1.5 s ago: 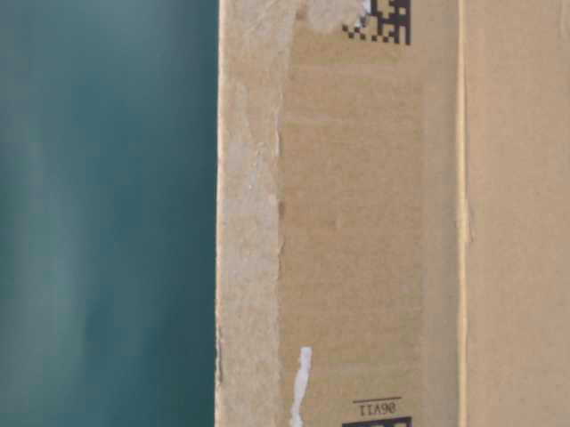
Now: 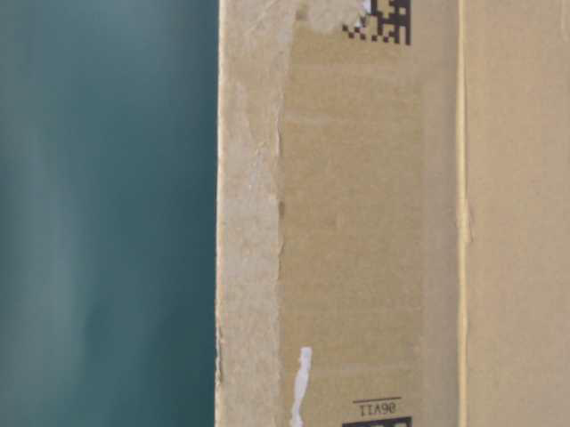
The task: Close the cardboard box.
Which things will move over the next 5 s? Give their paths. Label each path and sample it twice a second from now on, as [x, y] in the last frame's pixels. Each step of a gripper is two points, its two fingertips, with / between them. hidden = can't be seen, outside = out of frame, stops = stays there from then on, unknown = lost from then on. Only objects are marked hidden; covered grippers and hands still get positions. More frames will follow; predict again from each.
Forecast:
left gripper: outside outside outside outside outside [316, 236]/[322, 238] [328, 192]/[334, 195] [341, 180]/[348, 183] [352, 171]/[360, 174] stops
right gripper: outside outside [240, 58]/[248, 52] outside outside outside outside outside outside [166, 59]/[177, 53] outside

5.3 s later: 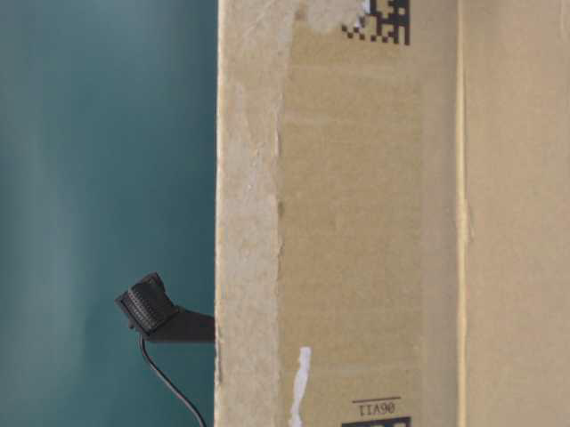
cardboard box: [394, 213] [438, 213] [445, 218] [438, 219] [432, 220] [432, 220] [432, 220] [422, 221] [415, 222] [445, 219] [464, 215]
left gripper: [352, 171]/[360, 174] [352, 171]/[360, 174] [352, 171]/[360, 174] [275, 188]/[282, 192] [219, 206]/[225, 211] [248, 230]/[252, 235] [276, 243]/[279, 249] [258, 254]/[261, 261] [258, 283]/[260, 291] [319, 316]/[323, 327] [370, 333]/[376, 342]
right gripper: outside [328, 37]/[343, 32] [391, 67]/[403, 61] [391, 68]/[403, 62] [391, 69]/[403, 62] [391, 70]/[403, 63] [391, 70]/[403, 64] [390, 71]/[403, 64] [390, 71]/[403, 64] [389, 72]/[403, 65] [387, 75]/[400, 68]

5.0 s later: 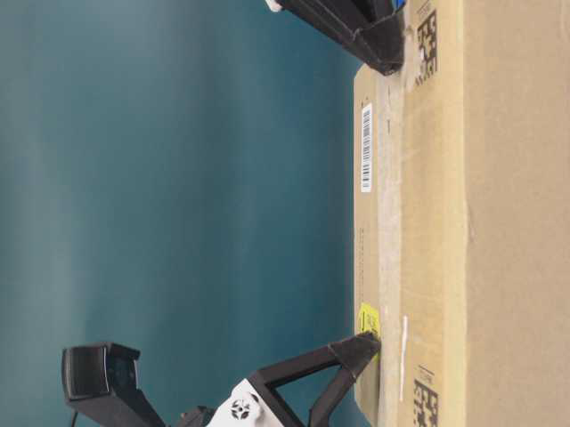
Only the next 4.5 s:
left gripper: [371, 334]/[378, 342] [370, 335]/[377, 344] [370, 336]/[376, 345] [360, 352]/[372, 360] [361, 362]/[376, 369] [371, 363]/[385, 369] stops
right gripper: [387, 75]/[400, 68] [378, 81]/[391, 75] [370, 87]/[381, 81] [370, 90]/[382, 84] stops

